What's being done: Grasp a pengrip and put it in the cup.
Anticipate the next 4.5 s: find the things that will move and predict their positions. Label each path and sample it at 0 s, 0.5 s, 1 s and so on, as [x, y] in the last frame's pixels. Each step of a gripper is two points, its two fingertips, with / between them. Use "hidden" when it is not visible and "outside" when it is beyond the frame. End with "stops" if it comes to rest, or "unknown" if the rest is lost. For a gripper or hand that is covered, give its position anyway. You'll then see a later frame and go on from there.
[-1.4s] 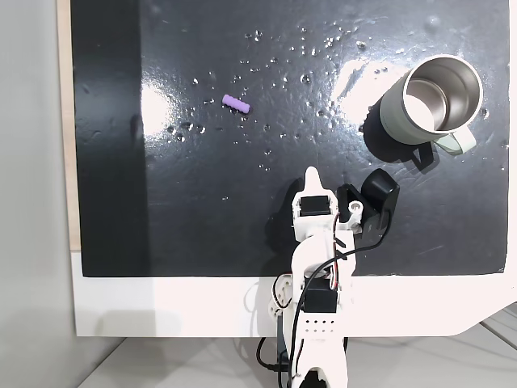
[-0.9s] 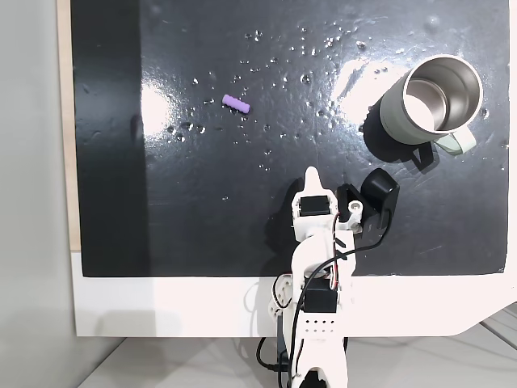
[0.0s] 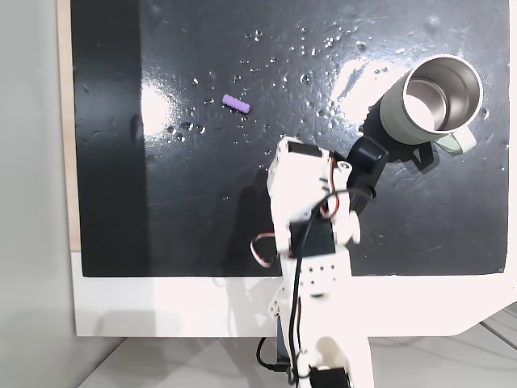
purple pen grip: [236, 103] [236, 103] [236, 103] hidden hidden hidden hidden [377, 127] [435, 114] [459, 89]
gripper: [286, 145]/[286, 145] [277, 128]/[277, 128] [257, 126]/[257, 126] [246, 117]/[256, 92] [232, 114]/[242, 87] [235, 117]/[236, 116] [257, 104]/[258, 102] [376, 129]/[377, 128] [435, 115]/[436, 114] [461, 86]/[462, 85]

